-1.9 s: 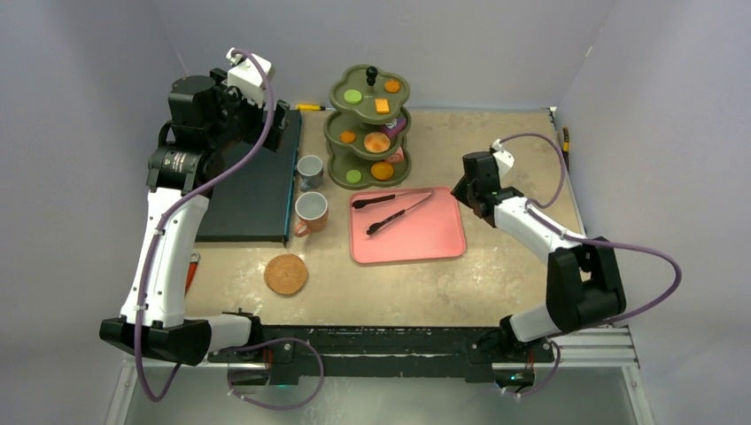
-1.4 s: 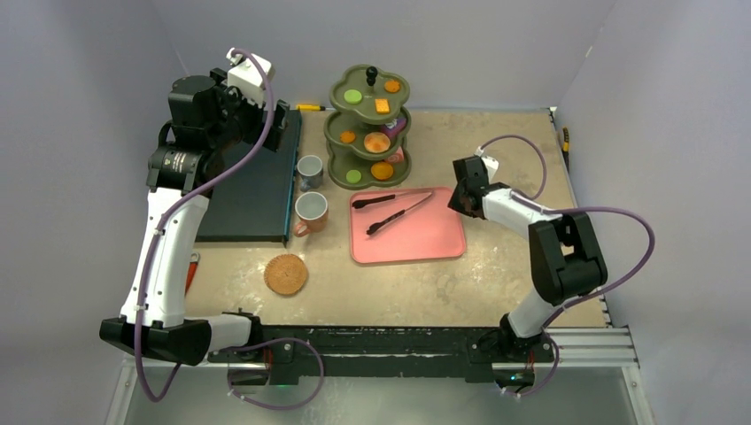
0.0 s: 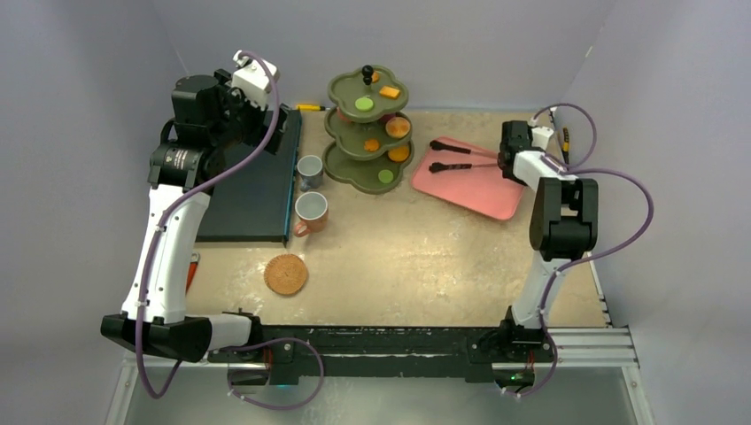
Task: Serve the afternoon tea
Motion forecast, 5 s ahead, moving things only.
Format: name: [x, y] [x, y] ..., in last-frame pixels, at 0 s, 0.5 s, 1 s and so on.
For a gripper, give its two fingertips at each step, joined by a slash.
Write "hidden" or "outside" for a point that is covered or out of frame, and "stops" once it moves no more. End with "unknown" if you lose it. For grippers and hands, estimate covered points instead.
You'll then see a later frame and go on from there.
round woven coaster: [285, 274] [285, 274] [285, 274] hidden [292, 271] [314, 270] [336, 269] [348, 263] [362, 256] [376, 248] [377, 248]
round woven coaster: [285, 276] [285, 276] [285, 276] hidden [291, 273] [305, 271] [319, 269] stops
robot's left gripper: [248, 104]/[287, 126] [253, 117]/[290, 139] [251, 122]/[289, 142] [233, 113]/[275, 130] [231, 116]/[273, 132] [228, 121]/[271, 137] [231, 122]/[273, 140] [234, 124]/[275, 142] [237, 126]/[278, 144] [240, 131]/[279, 149] [250, 148]/[286, 165]
robot's right gripper: [527, 181]/[529, 182] [484, 148]/[504, 156] [310, 260]/[333, 243] [256, 285]/[271, 262] [273, 277]/[283, 264] [307, 273]/[316, 264] [324, 263]/[335, 253] [321, 257]/[334, 247] [345, 269]/[352, 265] [368, 252]/[374, 249] [322, 214]/[345, 206]

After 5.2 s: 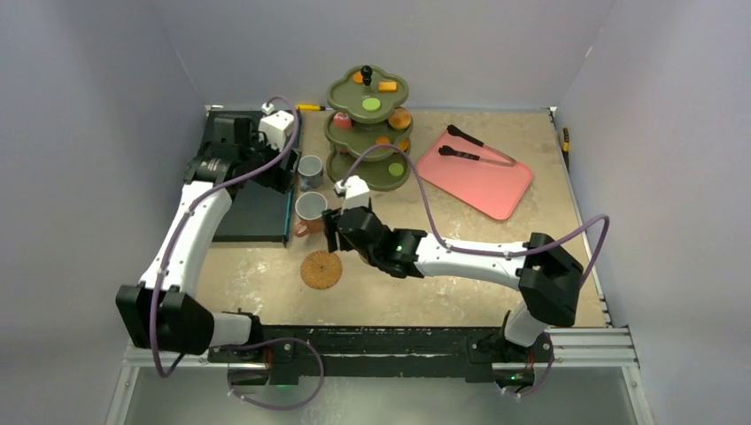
pink mug: [311, 212] [311, 212] [314, 213] [318, 214] hidden hidden hidden hidden [358, 220] [371, 233] [377, 237]
robot's left gripper: [272, 166]/[298, 180] [302, 190]/[311, 198] [310, 196]/[311, 197] [306, 203]/[307, 203] [306, 204]/[307, 204] [304, 203]/[306, 203] [303, 211]/[312, 211] [288, 202]/[318, 203] [278, 176]/[310, 179] stops
robot's right gripper: [326, 229]/[349, 220] [368, 236]/[390, 232] [371, 235]/[391, 232] [358, 247]/[383, 240] [307, 244]/[330, 232] [314, 236]/[329, 228] [326, 228]/[331, 226] [331, 217]/[334, 216] [364, 231]/[367, 229] [380, 247]/[383, 245] [378, 253]/[393, 245]

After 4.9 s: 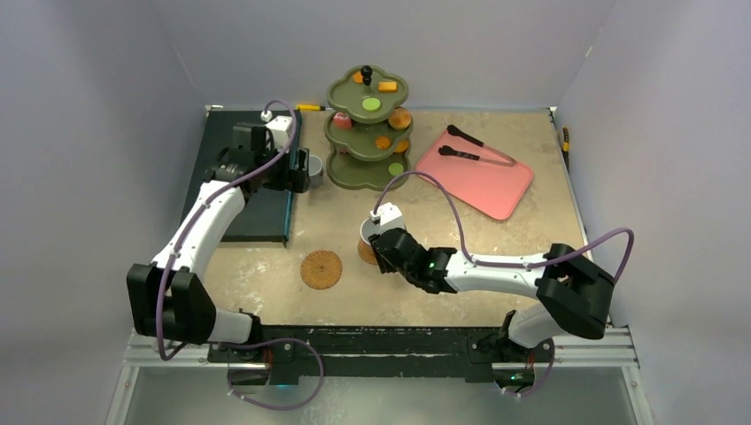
grey mug: [310, 171] [310, 171] [310, 172] [312, 173] hidden hidden hidden hidden [316, 239] [316, 251] [316, 263]
robot's left gripper: [278, 177]/[310, 183] [296, 162]/[312, 167] [304, 152]/[311, 155] [309, 165]/[311, 166] [301, 196]/[304, 196] [298, 210]/[301, 210] [297, 214]/[300, 214] [282, 198]/[314, 200] [252, 166]/[289, 170] [242, 165]/[279, 167] [243, 167]/[279, 169]
robot's right gripper: [378, 253]/[392, 246] [377, 240]/[397, 232] [378, 233]/[398, 226] [377, 228]/[397, 221] [335, 228]/[358, 216] [308, 241]/[330, 227] [310, 230]/[317, 226] [320, 228]/[324, 227] [326, 260]/[329, 258] [323, 270]/[326, 268] [326, 276]/[328, 273]

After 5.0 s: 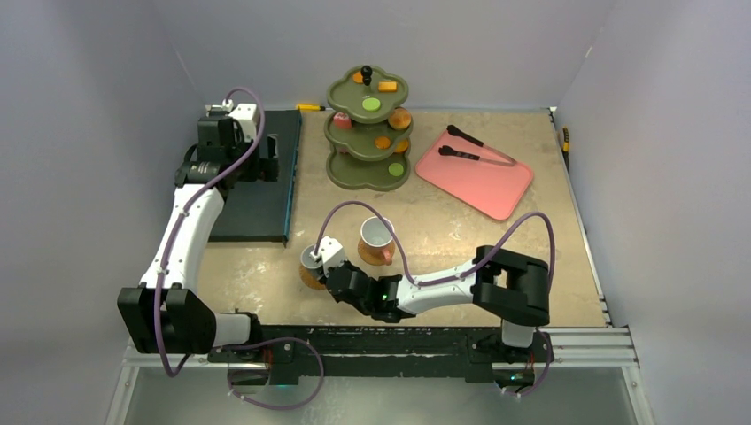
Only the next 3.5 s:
robot's left gripper: [243, 167]/[279, 169] [241, 167]/[278, 169] [235, 164]/[273, 166] [249, 196]/[283, 201] [258, 214]/[291, 220] [254, 206]/[288, 210] [253, 205]/[286, 206] [253, 202]/[286, 203]
robot's right gripper: [326, 276]/[328, 273] [317, 283]/[334, 268] [327, 239]/[359, 219] [470, 179]/[504, 190] [491, 190]/[522, 204] [491, 189]/[522, 201] [493, 184]/[525, 195] [488, 196]/[521, 204]

